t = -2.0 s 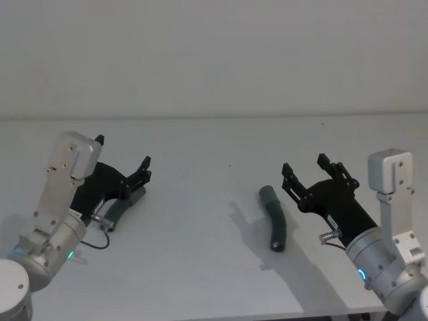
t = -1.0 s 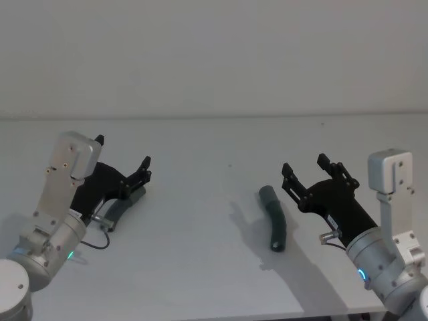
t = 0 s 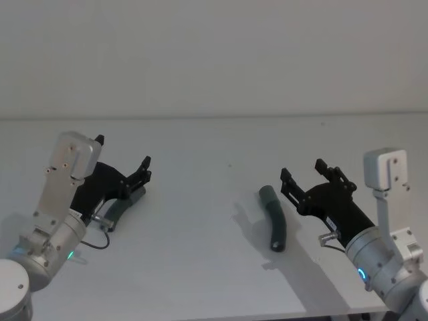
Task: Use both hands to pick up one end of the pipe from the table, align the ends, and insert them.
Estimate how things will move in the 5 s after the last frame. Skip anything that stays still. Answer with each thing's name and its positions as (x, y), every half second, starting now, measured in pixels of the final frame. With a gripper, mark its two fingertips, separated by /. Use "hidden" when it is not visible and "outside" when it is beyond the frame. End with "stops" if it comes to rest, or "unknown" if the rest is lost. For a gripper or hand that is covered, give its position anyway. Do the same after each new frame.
dark green corrugated pipe: (276, 217) (276, 217) (276, 217) (276, 217) (276, 217) (276, 217) (273, 218) (268, 218) (266, 217) (262, 201) (255, 175)
robot's right gripper: (284, 171)/(317, 162) (273, 195)/(303, 185) (262, 220)/(290, 211) (255, 225)/(283, 215) (251, 228)/(282, 215) (250, 230)/(284, 215) (253, 229)/(281, 216) (261, 226)/(274, 220) (263, 225)/(272, 222) (262, 202)/(270, 198) (257, 149)/(265, 144)

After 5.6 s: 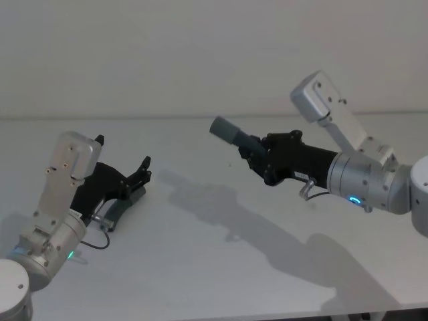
dark green corrugated pipe: (247, 144) (246, 185) (255, 205) (261, 215) (266, 220) stops
robot's left gripper: (104, 137)/(147, 159) (104, 137)/(147, 159) (104, 137)/(147, 159) (104, 137)/(147, 159) (104, 137)/(147, 159) (104, 136)/(148, 157) (112, 135)/(159, 152) (116, 144)/(164, 161) (107, 147)/(152, 167) (105, 153)/(146, 173) (101, 159)/(140, 179)
robot's right gripper: (242, 151)/(248, 143) (241, 190)/(245, 181) (252, 210)/(254, 201) (258, 220)/(259, 210) (263, 225)/(264, 215) (265, 224)/(266, 213) stops

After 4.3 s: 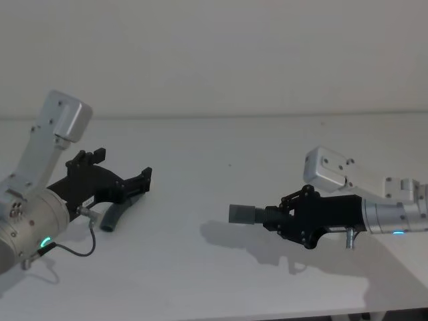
dark green pipe with white connector: (126, 203) (126, 203) (126, 203) (126, 203) (126, 203) (126, 203) (126, 203) (129, 203) (133, 203) (143, 195) (154, 185)
robot's left gripper: (105, 151)/(148, 171) (103, 156)/(143, 176) (98, 166)/(136, 185) (97, 175)/(133, 194) (103, 182)/(138, 200) (106, 188)/(141, 205) (109, 190)/(141, 207) (120, 197)/(137, 206) (125, 202)/(136, 208) (138, 191)/(148, 198) (155, 174)/(163, 183)

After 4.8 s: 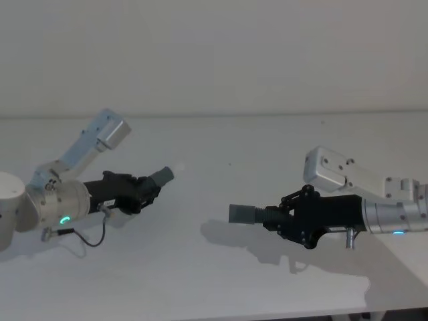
dark green pipe with white connector: (152, 185) (157, 185) (161, 186) (163, 192) (160, 205) (167, 211) (172, 215) (178, 215) (182, 213) stops
robot's left gripper: (149, 180)/(158, 188) (162, 172)/(169, 181) (166, 175)/(170, 186) (159, 191)/(159, 202) (161, 201)/(160, 213) (169, 207)/(168, 219) (173, 212)/(173, 224) (178, 210)/(178, 222) (183, 208)/(183, 220) stops

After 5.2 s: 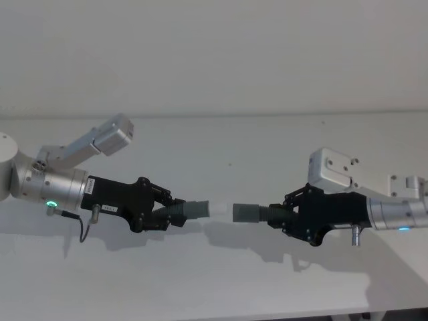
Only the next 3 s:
dark green corrugated pipe: (273, 217) (269, 211) (267, 213) (264, 214) (261, 215) stops
robot's right gripper: (270, 221)/(270, 210) (266, 215)/(267, 205) (263, 217)/(264, 206) (262, 219)/(262, 208) (260, 220)/(260, 210) stops

